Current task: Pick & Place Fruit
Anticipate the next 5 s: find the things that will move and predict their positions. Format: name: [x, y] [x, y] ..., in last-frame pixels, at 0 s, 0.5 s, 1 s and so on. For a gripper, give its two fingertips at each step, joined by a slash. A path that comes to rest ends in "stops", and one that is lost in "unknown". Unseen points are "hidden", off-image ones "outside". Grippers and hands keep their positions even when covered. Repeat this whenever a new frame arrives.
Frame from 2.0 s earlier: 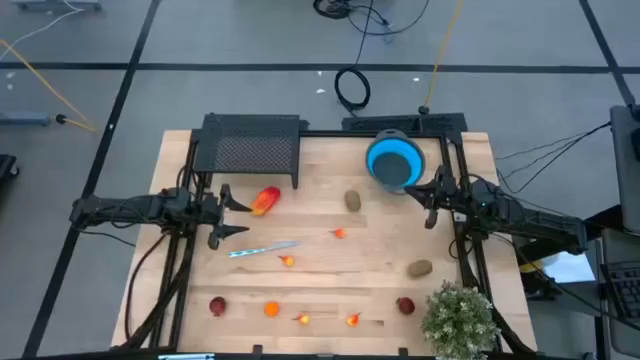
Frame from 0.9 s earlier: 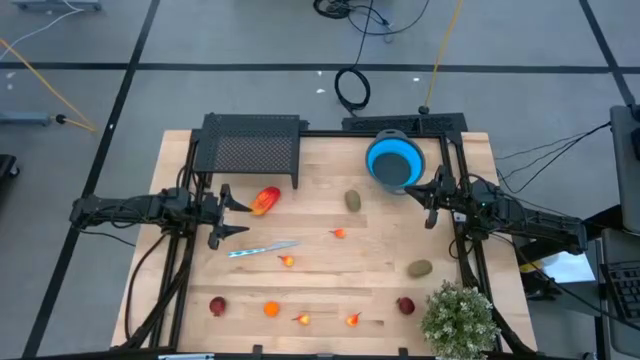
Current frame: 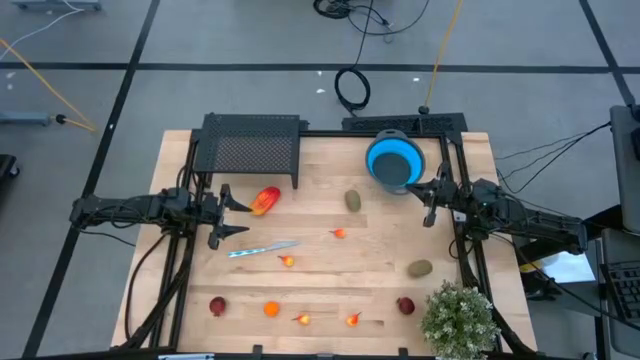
blue and gray collapsible bowl: [395, 162] [395, 162] [395, 162] [395, 162] [395, 162] [395, 162] [395, 162] [395, 162] [394, 162] [389, 161] [380, 148]
robot's left gripper: [253, 212]/[249, 229] [253, 212]/[249, 229] [253, 212]/[249, 229] [246, 188]/[246, 206] [241, 184]/[242, 203] [242, 185]/[241, 202] [243, 186]/[240, 201] [243, 187]/[240, 201] [242, 184]/[237, 195] [241, 183]/[237, 194] [239, 174]/[236, 183]
robot's right gripper: [405, 187]/[406, 186] [409, 179]/[409, 179] [421, 169]/[421, 168] [409, 162]/[409, 161] [379, 166]/[379, 166] [405, 164]/[409, 161] [418, 158]/[430, 153] [418, 167]/[431, 164] [412, 168]/[423, 168] [416, 166]/[417, 166] [408, 153]/[408, 153]

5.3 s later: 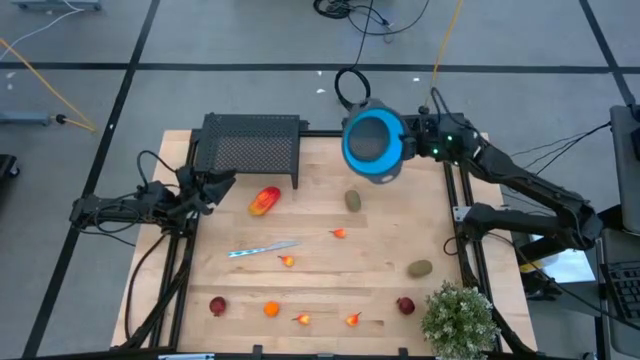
blue and gray collapsible bowl: [375, 141] [361, 131] [348, 121] [346, 118] [346, 117] [341, 124] [338, 127] [335, 128] [324, 120] [302, 108] [279, 111]
robot's left gripper: [238, 170]/[236, 179] [243, 162]/[245, 171] [266, 152]/[273, 164] [289, 140]/[303, 151] [303, 128]/[319, 139] [302, 124]/[318, 133] [313, 130]/[314, 131] [307, 127]/[307, 127] [294, 115]/[294, 115] [269, 102]/[269, 102] [254, 115]/[254, 115]
robot's right gripper: [398, 135]/[399, 135] [385, 116]/[386, 116] [377, 110]/[378, 110] [379, 109]/[379, 109] [378, 110]/[379, 109] [371, 118]/[371, 117] [369, 120]/[370, 119] [362, 130]/[368, 124] [365, 130]/[376, 121] [378, 133]/[387, 124] [386, 141]/[387, 140]

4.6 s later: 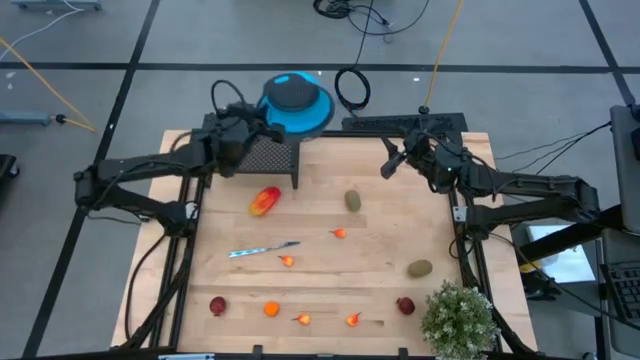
blue and gray collapsible bowl: [296, 106] [275, 112] [259, 119] [247, 116] [242, 113] [242, 116] [228, 125] [218, 128] [221, 129] [228, 133] [226, 132]
robot's left gripper: [266, 104]/[266, 104] [252, 116]/[252, 116] [237, 126]/[237, 126] [226, 125]/[226, 125] [218, 122]/[218, 122] [217, 125]/[217, 125] [213, 128]/[213, 128] [193, 137]/[193, 137] [197, 135]/[197, 135] [203, 139]/[203, 139] [200, 142]/[200, 142]
robot's right gripper: [381, 133]/[389, 125] [386, 144]/[387, 144] [384, 166]/[384, 166] [384, 166]/[384, 166] [385, 167]/[385, 167] [386, 169]/[386, 169] stops

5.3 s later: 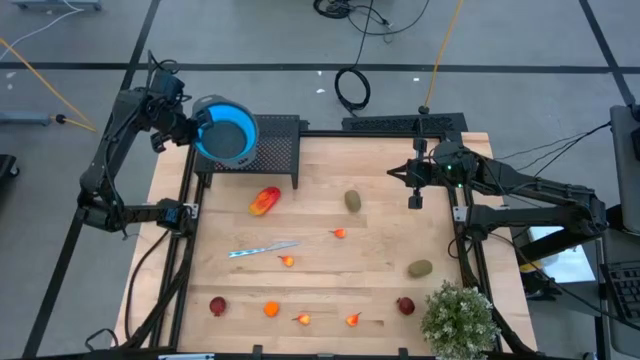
robot's left gripper: [200, 141]/[200, 141] [199, 141]/[199, 141] [198, 141]/[199, 140] [195, 142]/[201, 139] [195, 144]/[206, 140] [189, 149]/[205, 145] [185, 151]/[202, 147] [184, 151]/[201, 147] [183, 144]/[199, 138] [197, 132]/[203, 133] [207, 128]/[207, 128]
robot's right gripper: [388, 172]/[388, 172] [388, 172]/[388, 172] [388, 172]/[388, 172] [388, 172]/[388, 172] [388, 172]/[388, 172] [388, 172]/[388, 172] [388, 172]/[388, 172] [388, 172]/[388, 172] [388, 172]/[388, 172] [383, 170]/[383, 170] [367, 179]/[367, 179]

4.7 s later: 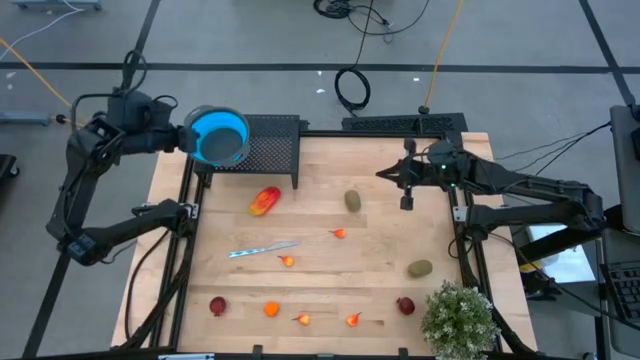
robot's left gripper: [199, 134]/[200, 134] [215, 131]/[215, 131] [249, 162]/[249, 162] [261, 210]/[261, 210] [270, 226]/[270, 226] [259, 225]/[259, 225] [262, 220]/[262, 220] [257, 218]/[267, 223] [245, 217]/[264, 229] [247, 209]/[266, 222] [244, 205]/[263, 217]

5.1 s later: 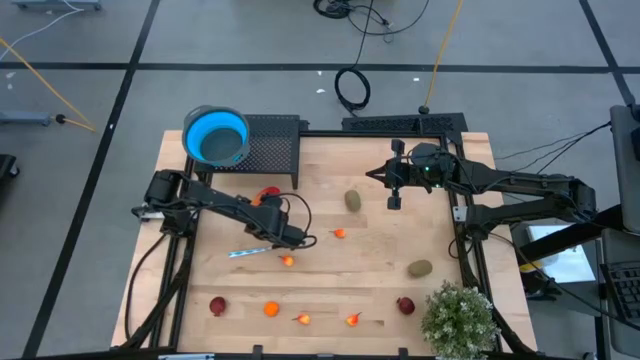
red and yellow mango: [265, 201] [265, 201] [265, 201] [267, 200] [276, 204] [285, 204] [296, 189] [329, 215] [337, 225] [329, 224] [324, 223]
robot's left gripper: [243, 205]/[262, 217] [245, 203]/[264, 215] [248, 203]/[265, 215] [252, 210]/[261, 216] [259, 218]/[269, 224] [270, 219]/[280, 227] [285, 195]/[296, 204] [324, 208]/[327, 225] [328, 264]/[317, 284] [330, 245]/[326, 263] [289, 206]/[298, 216]

